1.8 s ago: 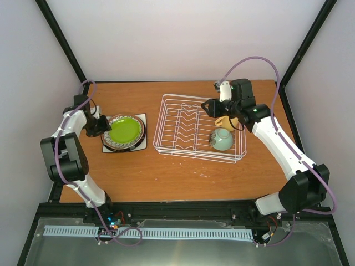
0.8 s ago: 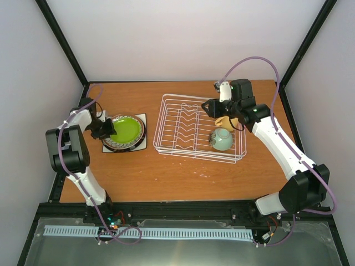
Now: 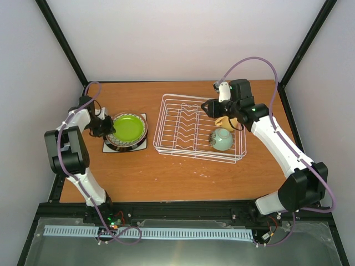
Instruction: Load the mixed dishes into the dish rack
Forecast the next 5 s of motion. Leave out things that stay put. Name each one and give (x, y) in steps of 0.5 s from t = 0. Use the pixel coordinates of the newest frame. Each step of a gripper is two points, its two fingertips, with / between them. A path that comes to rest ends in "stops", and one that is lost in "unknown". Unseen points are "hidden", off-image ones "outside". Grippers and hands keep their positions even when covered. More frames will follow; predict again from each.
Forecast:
green plate: (128, 129) (135, 113) (142, 97) (145, 96) (147, 97) (148, 99) (155, 98) (178, 93) (188, 91) (186, 95) (187, 99)
robot's left gripper: (114, 132)/(115, 131) (109, 107)/(110, 106) (124, 95)/(124, 95) (129, 97)/(130, 97) (130, 99)/(130, 99) (133, 99)/(134, 99) (124, 98)/(138, 98) (113, 94)/(130, 93) (112, 101)/(130, 99) (112, 103)/(130, 101) (111, 104)/(129, 102)
robot's right gripper: (202, 106)/(210, 105) (195, 104)/(203, 102) (178, 108)/(184, 104) (167, 106)/(170, 103) (160, 105)/(163, 101) (156, 103)/(156, 103) (159, 102)/(159, 102) (187, 90)/(187, 89) (199, 90)/(200, 89) (195, 96)/(195, 95) (196, 99)/(196, 98)

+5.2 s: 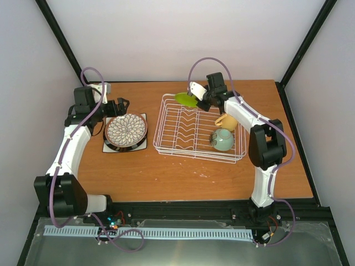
green plate: (187, 100) (187, 106) stops
flower-patterned plate: (126, 130) (126, 130) (126, 130) (126, 130) (126, 130) (126, 130) (128, 129) (129, 127) (130, 126) (126, 127) (126, 118)
robot's left gripper: (110, 104)/(128, 102) (111, 105)/(129, 103) (111, 105)/(129, 103) (109, 111)/(125, 106) (107, 130)/(117, 125) (101, 133)/(110, 128) (108, 136)/(114, 133) (112, 133)/(114, 132) (112, 130)/(113, 129) (108, 131)/(109, 131) (112, 122)/(113, 121)
robot's right gripper: (196, 99)/(197, 98) (195, 106)/(195, 104) (194, 103)/(197, 98) (194, 90)/(201, 82) (198, 81)/(207, 72) (200, 92)/(208, 83) (200, 94)/(208, 86) (200, 95)/(208, 86) (199, 95)/(207, 86) (194, 93)/(201, 84) (179, 98)/(184, 89)

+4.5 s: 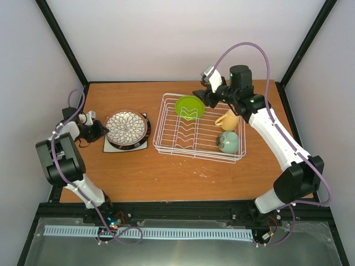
flower-patterned plate: (126, 127) (126, 117) (126, 106) (126, 100) (124, 99) (124, 96) (124, 98) (125, 105) (129, 104) (142, 97) (161, 89)
robot's left gripper: (108, 131)/(109, 130) (113, 121)/(113, 121) (107, 104)/(107, 104) (106, 105)/(107, 104) (106, 105)/(106, 104) (105, 101)/(106, 101) (106, 101)/(107, 101) (112, 104)/(116, 102) (112, 104)/(118, 101) (108, 94)/(115, 93) (106, 96)/(113, 94)
robot's right gripper: (193, 93)/(201, 84) (177, 99)/(183, 89) (155, 110)/(158, 102) (145, 110)/(147, 105) (138, 104)/(141, 102) (141, 99)/(142, 99) (141, 99)/(142, 99) (141, 106)/(141, 106) (145, 106)/(146, 106) (158, 99)/(158, 99) (177, 89)/(177, 89)

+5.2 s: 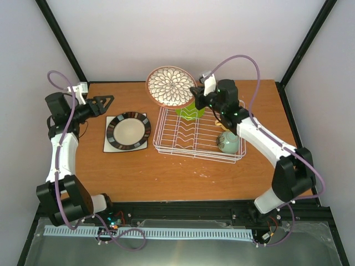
flower-patterned plate: (171, 87) (183, 90) (187, 94) (190, 100) (190, 105) (189, 109) (187, 110) (187, 112) stops
robot's left gripper: (105, 99)/(113, 97) (106, 103)/(113, 101) (106, 105)/(114, 102) (107, 106)/(114, 104) (107, 106)/(114, 104) (106, 107)/(113, 104) (106, 107)/(114, 104) (106, 107)/(114, 104) (106, 107)/(114, 105) (104, 121)/(112, 114) (99, 134)/(108, 126)
robot's right gripper: (190, 88)/(191, 88) (203, 91)/(204, 90) (205, 90)/(206, 90) (207, 98)/(207, 97) (208, 100)/(209, 100) (203, 105)/(204, 104) (202, 105)/(202, 104) (201, 106)/(203, 105) (200, 105)/(207, 99) (199, 104)/(211, 94) (208, 86)/(224, 78)

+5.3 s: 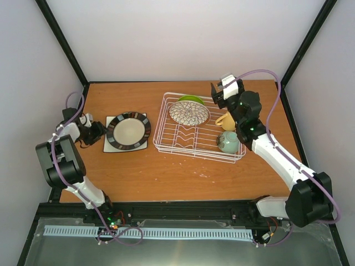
cream plate with dark striped rim: (129, 131) (129, 131) (129, 131) (130, 131) (130, 131) (130, 131) (133, 129) (133, 125) (132, 121) (132, 115) (129, 99)
robot's left gripper: (100, 137)/(108, 130) (104, 141)/(111, 135) (107, 142)/(112, 136) (99, 135)/(106, 129) (104, 140)/(110, 135) (109, 141)/(115, 136) (116, 139)/(117, 138) (118, 135)/(119, 134) (114, 129)/(115, 128) (114, 121)/(115, 121) (109, 105)/(109, 105)
robot's right gripper: (212, 83)/(229, 75) (212, 85)/(229, 77) (212, 86)/(228, 77) (211, 87)/(227, 78) (211, 88)/(227, 79) (210, 88)/(226, 79) (210, 89)/(225, 79) (209, 89)/(224, 80) (205, 88)/(220, 79) (190, 89)/(202, 78) (174, 95)/(179, 87)

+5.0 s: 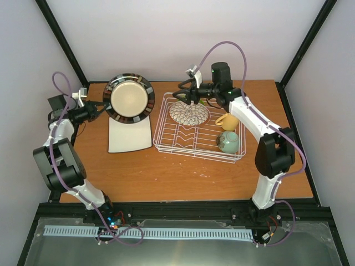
cream plate with dark striped rim: (129, 98) (130, 97) (130, 99) (130, 101) (138, 101) (163, 90) (183, 103) (186, 110) (186, 117) (187, 123) (187, 126)
robot's left gripper: (109, 104)/(109, 104) (108, 102)/(108, 102) (109, 104)/(109, 104) (108, 104)/(109, 103) (101, 104)/(109, 98) (85, 99)/(99, 93) (88, 108)/(102, 100) (90, 111)/(103, 103) (92, 114)/(105, 106) stops
robot's right gripper: (173, 96)/(178, 87) (160, 99)/(161, 95) (145, 102)/(145, 100) (143, 103)/(143, 103) (150, 105)/(150, 104) (176, 90)/(177, 89) (198, 103)/(200, 102) (200, 107)/(201, 105) (200, 116)/(201, 114) (197, 121)/(198, 120) (192, 119)/(196, 112)

